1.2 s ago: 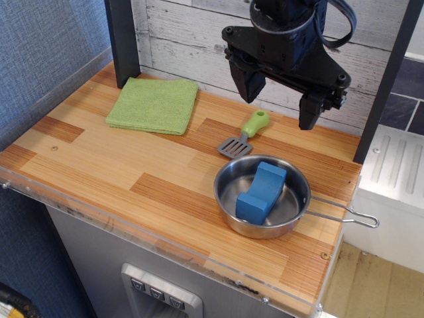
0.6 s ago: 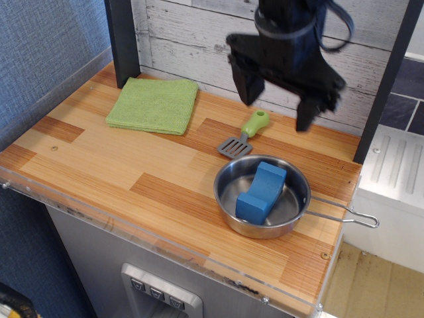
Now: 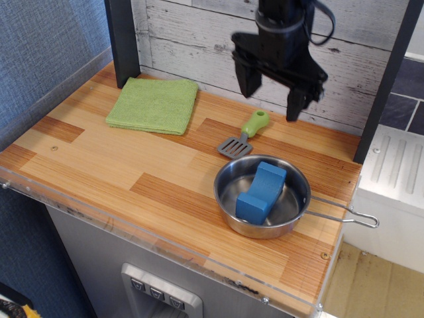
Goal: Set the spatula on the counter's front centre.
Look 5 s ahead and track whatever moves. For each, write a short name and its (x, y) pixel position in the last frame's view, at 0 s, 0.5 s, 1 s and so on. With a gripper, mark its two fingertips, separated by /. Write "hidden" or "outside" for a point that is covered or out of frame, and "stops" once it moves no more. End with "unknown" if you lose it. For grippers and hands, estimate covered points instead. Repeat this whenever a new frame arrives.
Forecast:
green-handled grey spatula: (244, 135) (244, 135) (244, 135) (252, 139) (245, 126) (233, 108) (205, 118) (178, 144) (156, 172) (143, 191) (149, 198)
black robot gripper: (248, 97)/(291, 121) (241, 108)/(281, 128) (235, 125)/(272, 144) (244, 137)/(267, 148) (237, 123)/(257, 130) (223, 103)/(246, 109) (189, 115)/(214, 114) (158, 145)/(182, 138) (138, 178)/(158, 166) (127, 198)/(147, 184) (132, 203)/(159, 181)

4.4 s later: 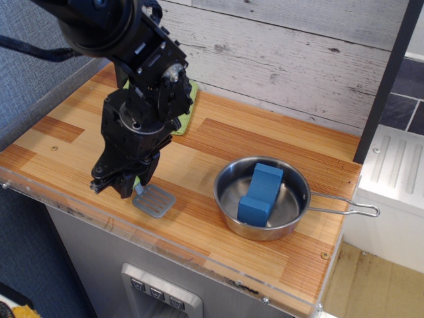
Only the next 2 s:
green-handled grey spatula: (142, 190) (148, 196) (152, 200) stops
black robot gripper: (126, 197)/(144, 185) (131, 202)/(156, 182) (134, 200)/(165, 175) (137, 181)/(173, 154) (150, 151)/(186, 123)

